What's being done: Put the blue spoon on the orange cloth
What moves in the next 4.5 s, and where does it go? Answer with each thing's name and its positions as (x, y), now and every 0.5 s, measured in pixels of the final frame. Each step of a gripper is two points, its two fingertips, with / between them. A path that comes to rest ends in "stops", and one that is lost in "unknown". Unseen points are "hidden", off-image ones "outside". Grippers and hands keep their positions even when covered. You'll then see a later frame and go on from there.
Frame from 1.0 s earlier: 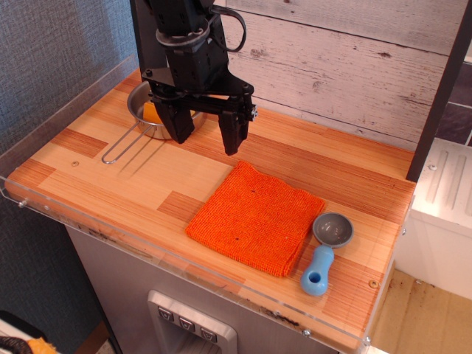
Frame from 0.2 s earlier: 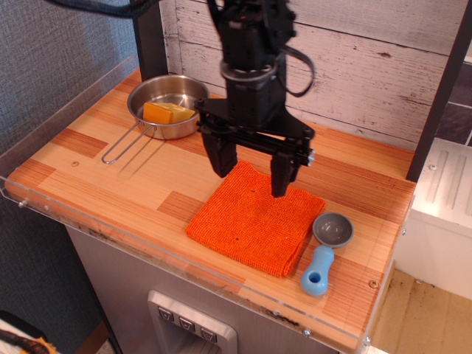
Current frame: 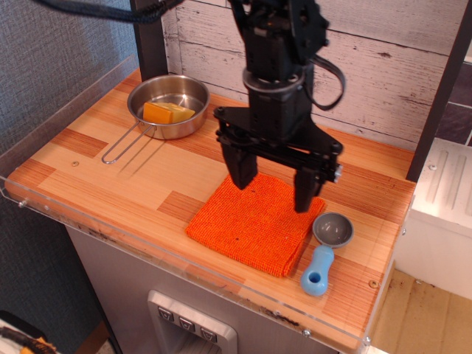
blue spoon with gray bowl: (327, 252) (327, 253) (328, 253) (331, 247) (333, 235) (280, 188) (249, 189) (246, 207) stops
black robot gripper: (243, 188)/(301, 212) (270, 235)/(330, 263) (296, 282)/(360, 313) (300, 279)/(351, 303) (302, 268)/(336, 283) (253, 219)/(284, 233) (224, 218)/(251, 232) (194, 202)/(243, 225) (153, 157)/(207, 172) (159, 148)/(210, 162)

